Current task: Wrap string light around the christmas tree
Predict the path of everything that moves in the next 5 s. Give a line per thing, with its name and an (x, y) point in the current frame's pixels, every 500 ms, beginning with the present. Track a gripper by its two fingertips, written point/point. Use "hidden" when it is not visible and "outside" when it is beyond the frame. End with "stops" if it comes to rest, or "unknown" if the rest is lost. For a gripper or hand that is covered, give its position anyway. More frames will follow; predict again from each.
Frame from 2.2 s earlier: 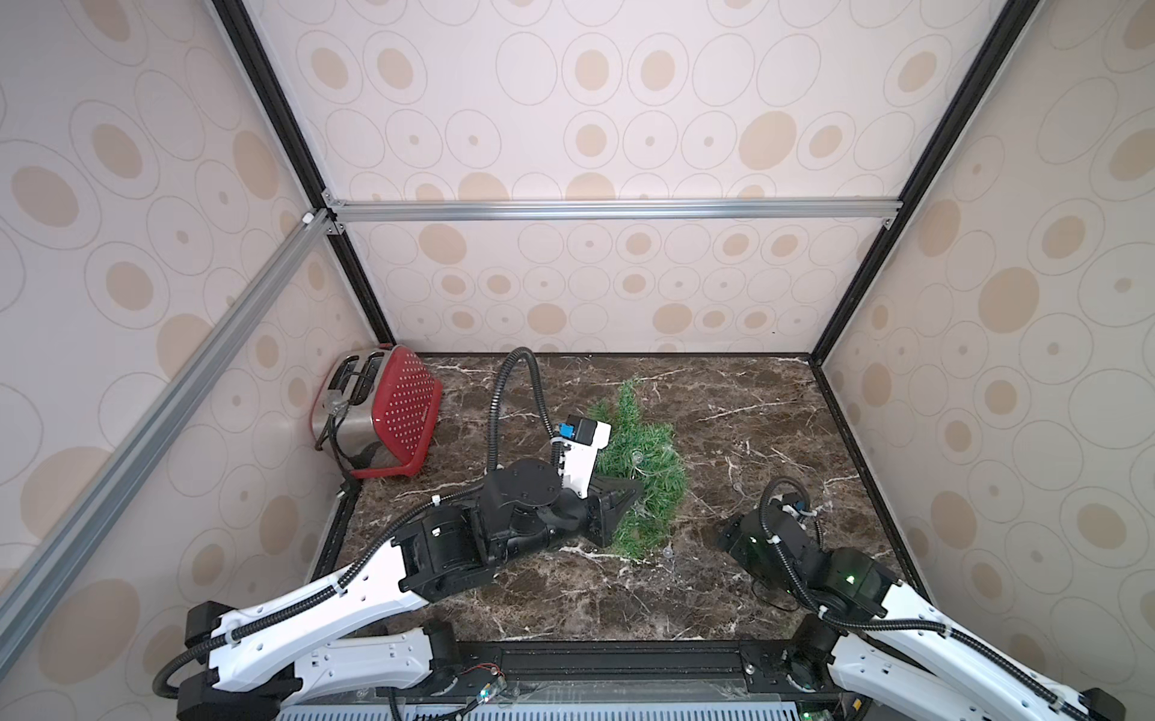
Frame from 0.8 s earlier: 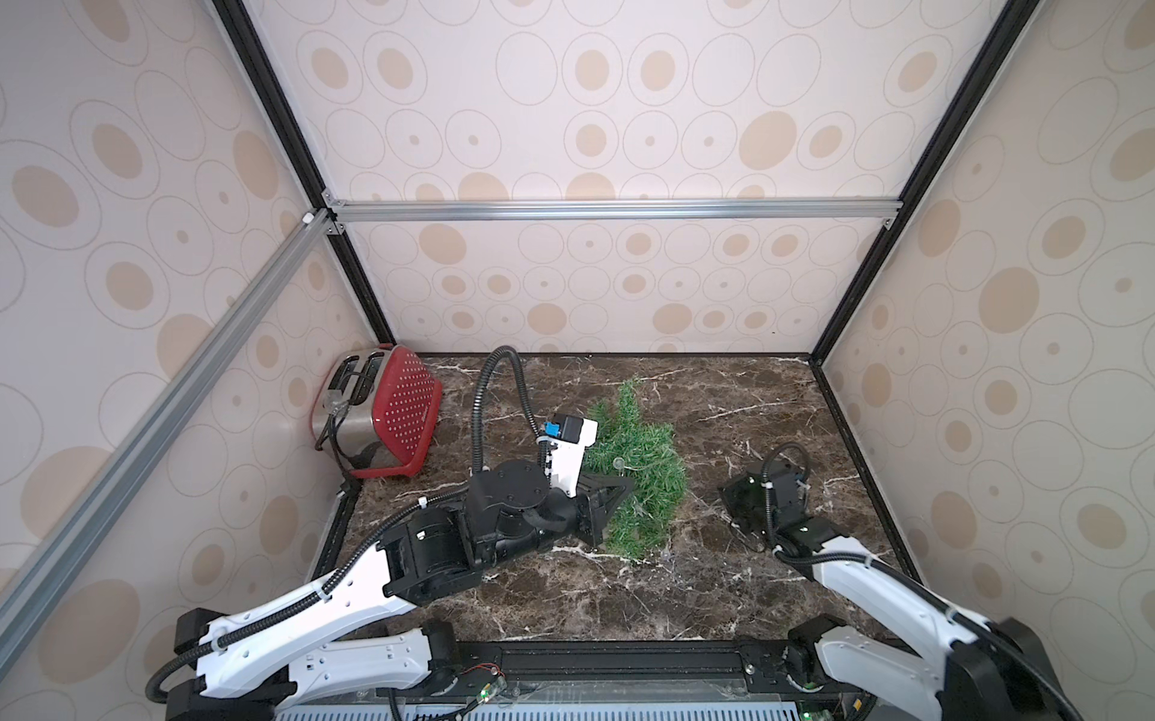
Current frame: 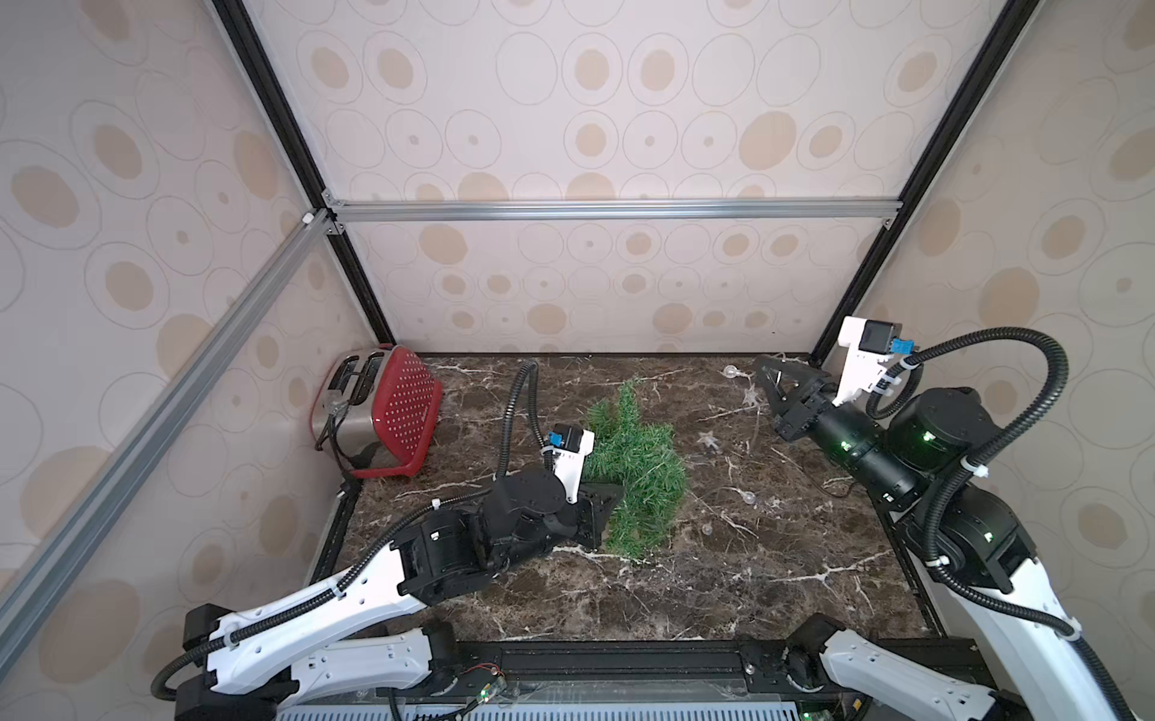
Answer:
string light with battery box: (704, 460) (694, 456) (680, 452) (674, 455) (675, 455) (675, 458) (675, 460) (673, 454) (647, 450) (606, 449) (579, 437)
left gripper: (624, 494)/(621, 487) (629, 478)/(622, 469) (638, 439)/(630, 428) (692, 419)/(678, 406) (719, 409)/(702, 395) (728, 396)/(713, 384) (725, 386)/(716, 378) (712, 362)/(709, 357) (643, 350)/(640, 347) (538, 354)/(534, 350) (481, 314)/(475, 310)
right gripper: (756, 364)/(762, 359) (735, 332)/(740, 326) (730, 315)/(735, 309) (720, 322)/(725, 315) (718, 326)/(724, 321) (719, 330)/(725, 324) (721, 333)/(727, 327) (728, 344)/(734, 339) (686, 368)/(691, 363) (609, 396)/(613, 391) (551, 383)/(555, 378)

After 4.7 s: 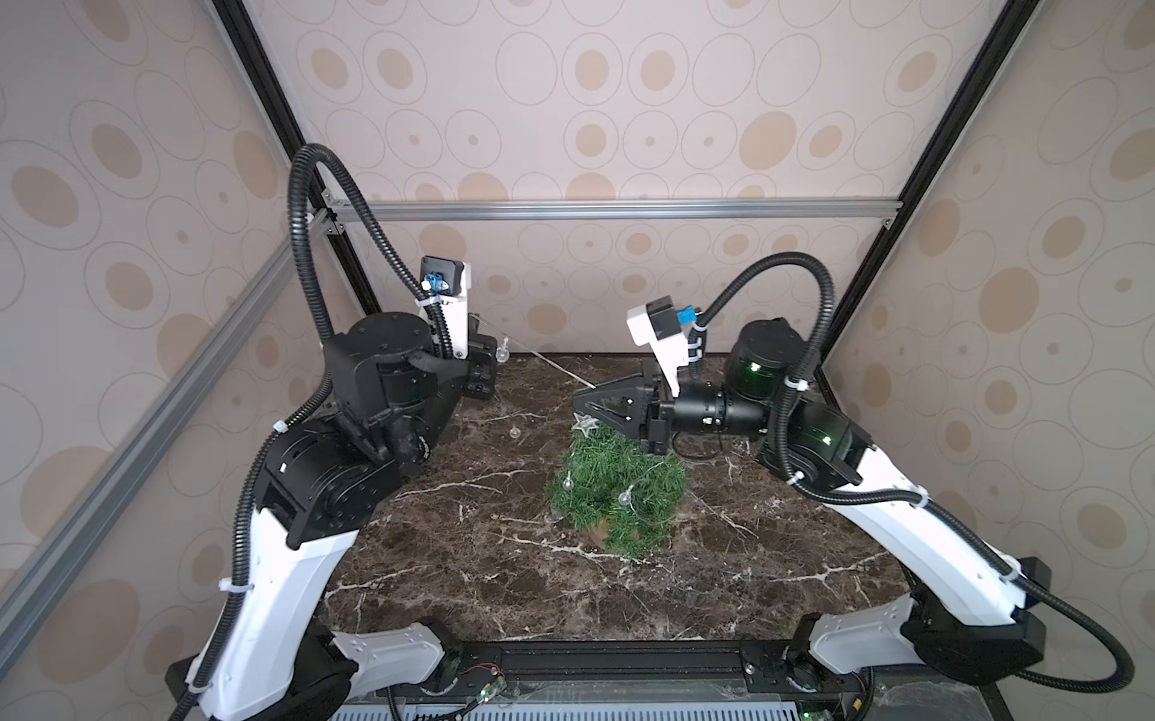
string light with battery box: (585, 443) (573, 432) (569, 429) (580, 430) (609, 440) (617, 445) (617, 445) (617, 447) (617, 454) (612, 472) (612, 472)
left gripper: (494, 346)/(489, 342) (469, 285)/(463, 281) (473, 243)/(467, 240) (551, 243)/(547, 240) (630, 271)/(626, 268) (654, 285)/(652, 282) (666, 290)/(664, 286) (668, 293)/(666, 289) (666, 310)/(663, 306) (645, 328)/(632, 317) (582, 372)/(568, 355)
right gripper: (574, 400)/(577, 395) (531, 369)/(535, 363) (536, 345)/(556, 327) (638, 294)/(673, 277) (699, 324)/(719, 319) (652, 349)/(674, 338) (637, 355)/(658, 345) (655, 347)/(673, 339) (706, 353)/(722, 345) (728, 397)/(741, 386) (698, 474)/(718, 463)

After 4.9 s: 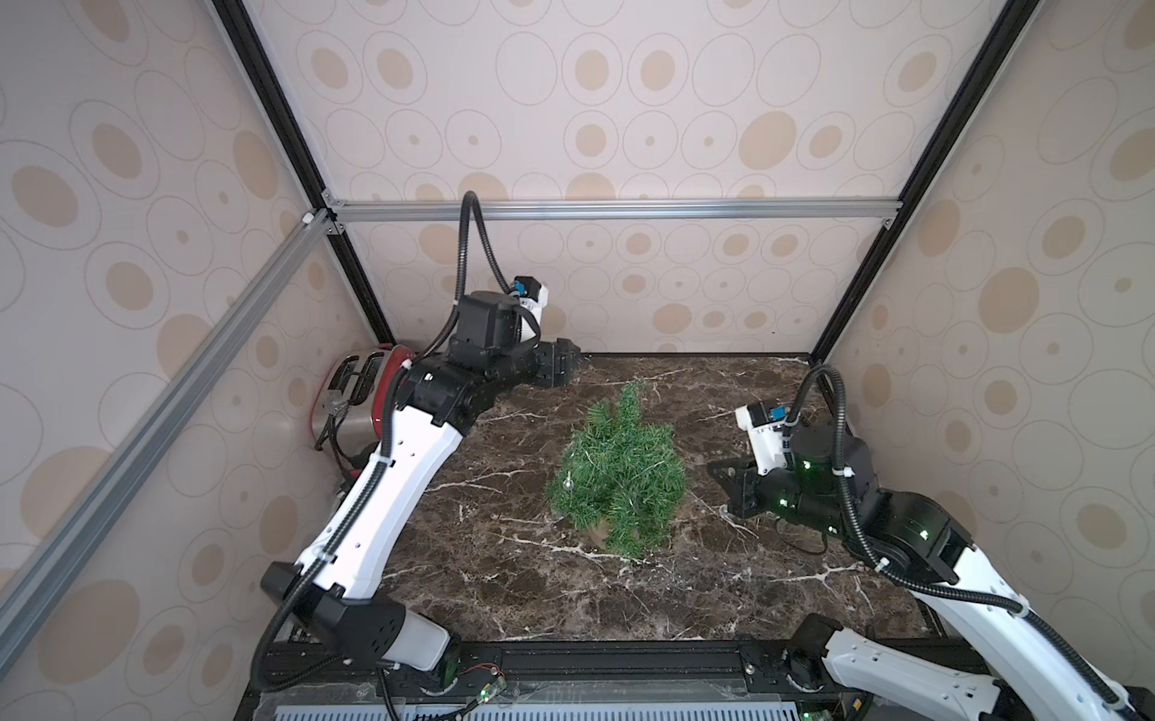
left gripper: (588, 364)/(574, 348) (540, 424)/(527, 403) (510, 457)/(496, 435) (501, 467)/(486, 447) (507, 468)/(491, 448) (526, 466)/(508, 449) (550, 452)/(528, 439) (563, 456)/(538, 446) (563, 471)/(538, 463) (552, 474)/(541, 470) (550, 469)/(539, 465)
right gripper: (707, 469)/(727, 458) (633, 505)/(657, 493) (580, 515)/(603, 504) (555, 514)/(573, 501) (548, 514)/(566, 500) (596, 493)/(619, 479) (707, 428)/(725, 417) (729, 424)/(746, 417) (723, 442)/(740, 433) stops

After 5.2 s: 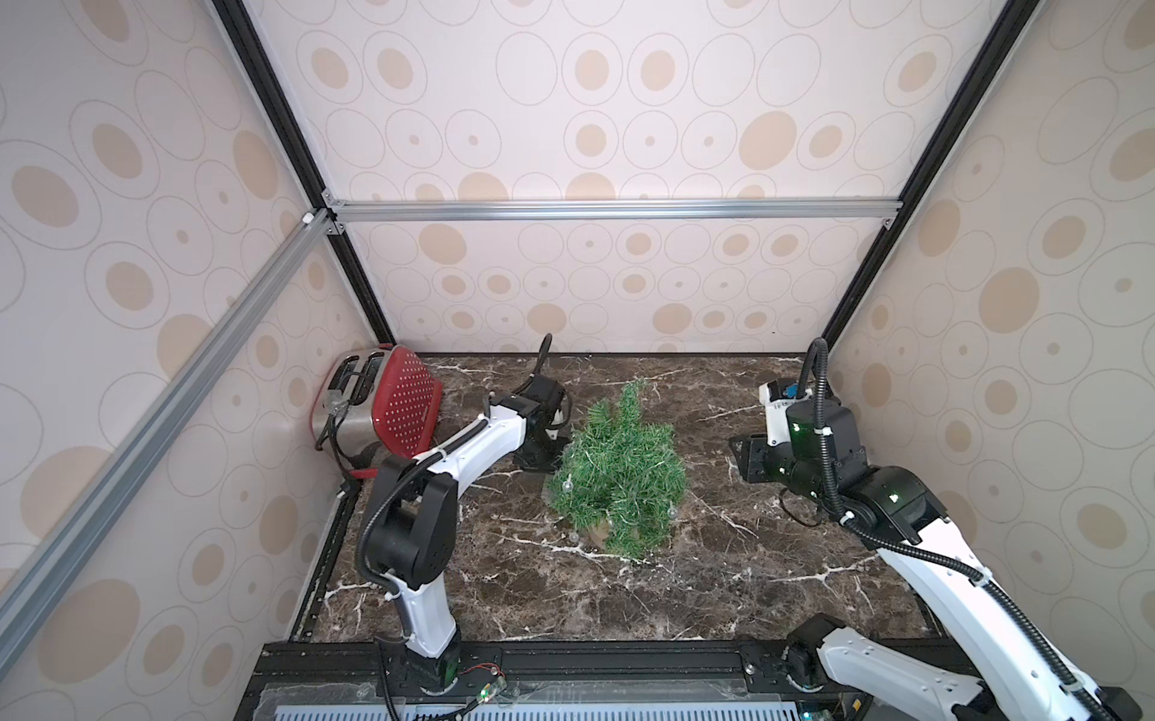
string light with battery box: (603, 472) (595, 470) (598, 461) (613, 456) (622, 454) (626, 452) (630, 451) (633, 452) (632, 457) (631, 463) (629, 469)
left gripper: (549, 467)/(538, 463) (526, 445)/(515, 442) (543, 401)/(533, 398) (608, 382)/(601, 377) (646, 375)/(641, 370) (661, 367)/(656, 361) (675, 358)/(671, 353) (683, 352)/(679, 346) (669, 343)/(660, 336) (627, 346)/(614, 334) (597, 370)/(584, 355)
right gripper: (729, 443)/(745, 436) (739, 437)/(755, 429) (735, 415)/(751, 407) (706, 392)/(726, 384) (686, 387)/(706, 379) (680, 381)/(699, 374) (675, 375)/(692, 370) (677, 374)/(687, 369) (676, 392)/(681, 387) (673, 419)/(679, 413) (674, 439)/(679, 434)

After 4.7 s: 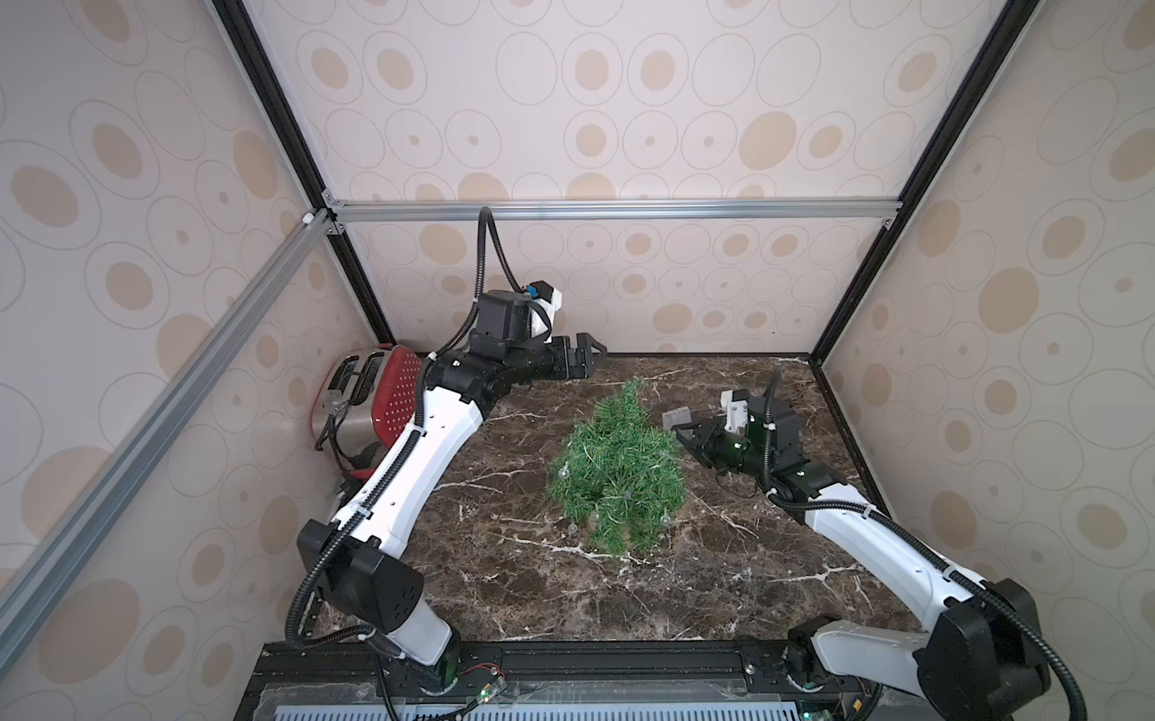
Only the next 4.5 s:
left gripper: (606, 351)/(592, 337) (591, 383)/(578, 367) (578, 408)/(566, 392) (569, 415)/(557, 398) (546, 426)/(532, 408) (522, 437)/(504, 420) (511, 449)/(493, 433) (500, 460)/(481, 446) (491, 465)/(472, 454) (486, 462)/(465, 454)
right gripper: (673, 429)/(679, 424) (674, 446)/(680, 441) (675, 461)/(682, 454) (680, 463)/(692, 450) (702, 455)/(713, 441) (729, 453)/(735, 437) (732, 466)/(741, 453) (735, 480)/(747, 468) (734, 483)/(749, 473) (727, 470)/(744, 460)

